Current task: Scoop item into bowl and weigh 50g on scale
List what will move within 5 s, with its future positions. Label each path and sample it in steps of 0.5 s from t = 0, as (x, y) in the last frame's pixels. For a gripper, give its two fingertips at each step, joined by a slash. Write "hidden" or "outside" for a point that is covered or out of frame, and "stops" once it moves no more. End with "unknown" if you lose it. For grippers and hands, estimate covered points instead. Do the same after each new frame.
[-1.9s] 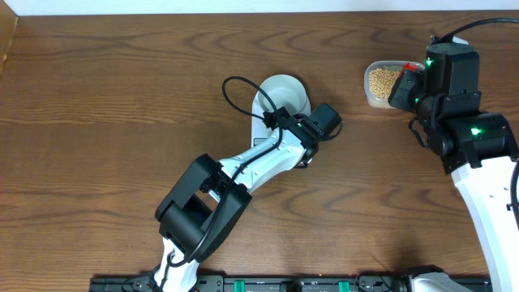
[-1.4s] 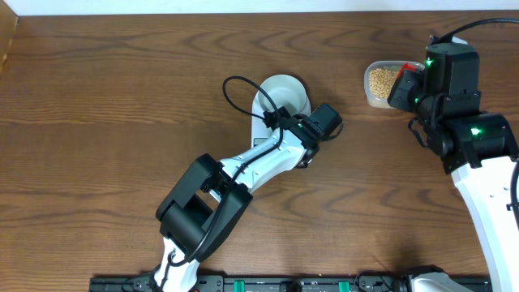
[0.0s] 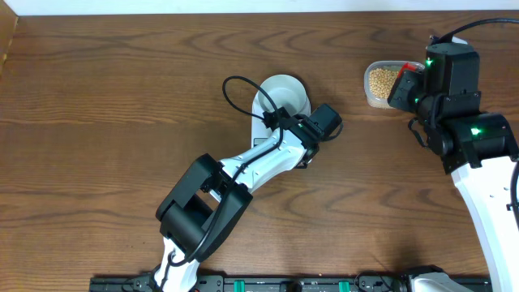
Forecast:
red scoop: (408, 74) (408, 74) (408, 74) (408, 74) (408, 74) (408, 74) (409, 74) (413, 72) (416, 70) (418, 65) (431, 65)
robot's left gripper: (287, 146)/(288, 146) (287, 146)/(288, 146) (287, 146)/(288, 146) (287, 145)/(288, 144) (287, 145)/(288, 144) (283, 148)/(284, 148) (276, 143)/(277, 142) (239, 128)/(240, 127) (190, 116)/(191, 115) (161, 115)/(162, 115) (164, 94)/(166, 94)
robot's right gripper: (408, 78)/(408, 78) (408, 78)/(408, 78) (408, 78)/(408, 78) (408, 78)/(408, 78) (408, 78)/(408, 78) (408, 78)/(408, 78) (408, 78)/(408, 78) (411, 78)/(411, 78) (414, 75)/(414, 75) (415, 70)/(415, 70) (427, 71)/(427, 71)

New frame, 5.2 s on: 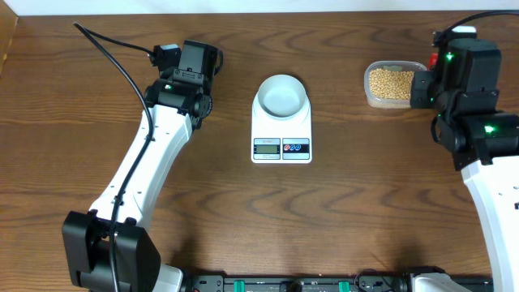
red scoop: (436, 66) (444, 67) (462, 67) (481, 63) (480, 57) hidden hidden (469, 44) (459, 41) (452, 45) (452, 45)
robot's left gripper: (164, 94)/(166, 94) (165, 92)/(166, 91) (157, 90)/(159, 90) (157, 89)/(158, 89) (205, 87)/(206, 87) (247, 104)/(248, 104) (264, 128)/(266, 128) (284, 135)/(285, 136) (285, 145)/(287, 146) (292, 147)/(293, 147) (292, 149)/(293, 149)
robot's right gripper: (434, 70)/(434, 70) (440, 72)/(440, 72) (462, 72)/(462, 72) (476, 68)/(476, 68) (477, 59)/(477, 59) (480, 57)/(480, 57) (476, 57)/(476, 57) (465, 49)/(465, 49) (457, 45)/(457, 45) (451, 46)/(451, 46) (451, 46)/(451, 46)

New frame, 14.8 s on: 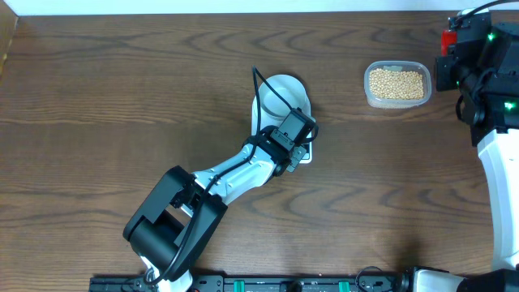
robot's left gripper: (286, 143)/(287, 144) (285, 141)/(286, 142) (285, 133)/(287, 133) (285, 133)/(286, 134) (277, 137)/(279, 138) (279, 143)/(280, 144) (284, 145)/(285, 146) stops

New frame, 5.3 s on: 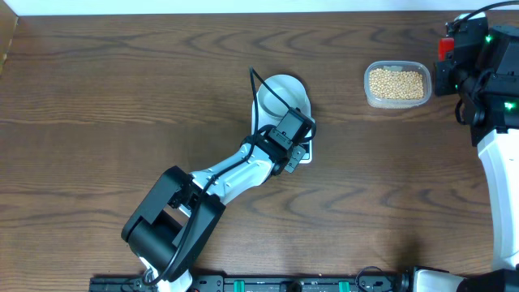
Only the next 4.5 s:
robot's left gripper: (286, 145)/(287, 146) (291, 130)/(292, 131) (254, 106)/(290, 120) (251, 106)/(287, 118) (248, 111)/(284, 128) (239, 116)/(273, 137) (226, 111)/(259, 135) (228, 114)/(256, 140) (236, 115)/(261, 143) (236, 115)/(261, 143)

